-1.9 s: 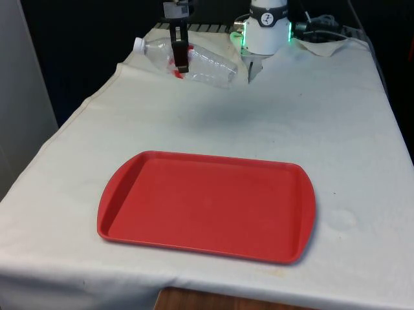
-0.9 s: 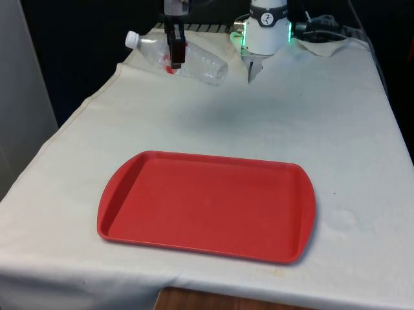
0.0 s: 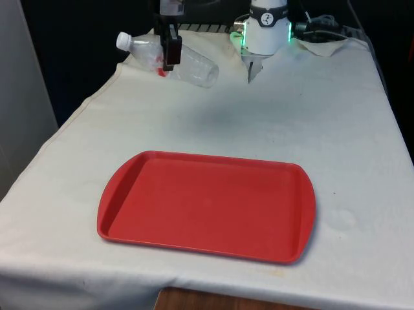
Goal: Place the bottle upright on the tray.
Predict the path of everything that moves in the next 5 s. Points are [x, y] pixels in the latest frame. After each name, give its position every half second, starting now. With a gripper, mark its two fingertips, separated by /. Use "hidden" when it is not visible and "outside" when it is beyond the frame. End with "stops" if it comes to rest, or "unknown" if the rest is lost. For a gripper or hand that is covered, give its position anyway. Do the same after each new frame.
clear plastic bottle with white cap: [171, 60] [164, 60] [160, 60] [159, 62] [155, 67] [150, 74] [148, 81] [159, 91] [171, 105] [179, 116] [180, 116]
black two-finger gripper: [168, 68]/[167, 56] [161, 69]/[159, 57] [158, 69]/[156, 57] [158, 71]/[154, 59] [154, 76]/[149, 64] [150, 84]/[144, 72] [149, 92]/[142, 80] [161, 102]/[152, 89] [173, 117]/[163, 103] [181, 128]/[169, 114] [182, 127]/[169, 114]

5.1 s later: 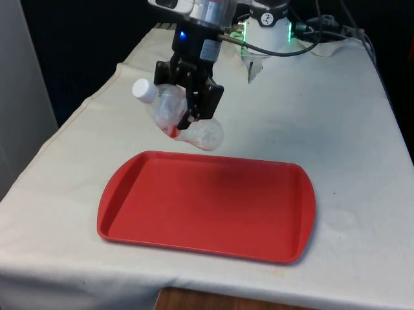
clear plastic bottle with white cap: [180, 116] [175, 114] [175, 114] [179, 114] [180, 113] [181, 113] [184, 111] [189, 109] [193, 107] [195, 105] [197, 104]
black two-finger gripper: [182, 127]/[169, 114] [175, 127]/[164, 112] [176, 126]/[165, 112] [179, 127]/[168, 112] [179, 126]/[169, 111] [179, 125]/[169, 110] [181, 124]/[172, 109] [186, 123]/[178, 107] [189, 120]/[182, 105] [191, 117]/[184, 102] [192, 114]/[187, 100]

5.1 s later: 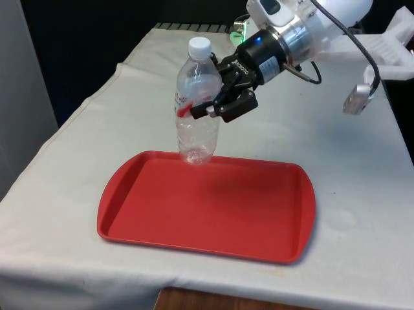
clear plastic bottle with white cap: [198, 103] [200, 101] [202, 102] [204, 106] [205, 114] [206, 118] [207, 126] [206, 133] [204, 140] [202, 146] [200, 147]
black two-finger gripper: [192, 113]/[187, 99] [193, 111]/[188, 97] [195, 111]/[191, 98] [196, 114]/[191, 101] [198, 121]/[193, 108] [198, 125]/[193, 112] [200, 132]/[194, 119] [198, 140]/[193, 127] [196, 148]/[191, 134] [194, 154]/[189, 140] [191, 155]/[186, 140]

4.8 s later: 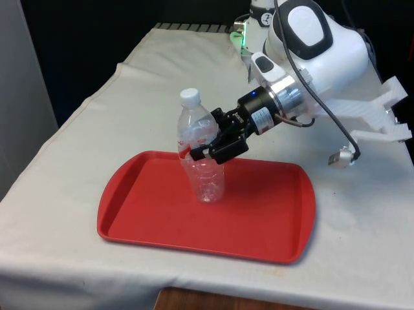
black two-finger gripper: [191, 156]/[186, 141] [191, 154]/[186, 139] [190, 158]/[183, 136] [199, 161]/[188, 129] [220, 157]/[209, 129] [230, 148]/[218, 123] [233, 136]/[221, 114] [236, 123]/[224, 105] [237, 109]/[225, 95] [236, 94]/[225, 84] [235, 84]/[225, 78]

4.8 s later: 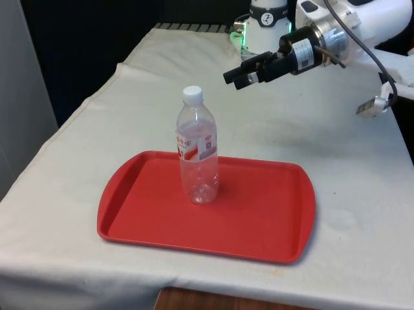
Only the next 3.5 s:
black two-finger gripper: [235, 85]/[225, 78] [233, 83]/[226, 79] [231, 81]/[226, 78] [229, 81]/[225, 79] [229, 80]/[225, 78] [229, 77]/[225, 76] [231, 74]/[227, 73] [232, 72]/[228, 70]

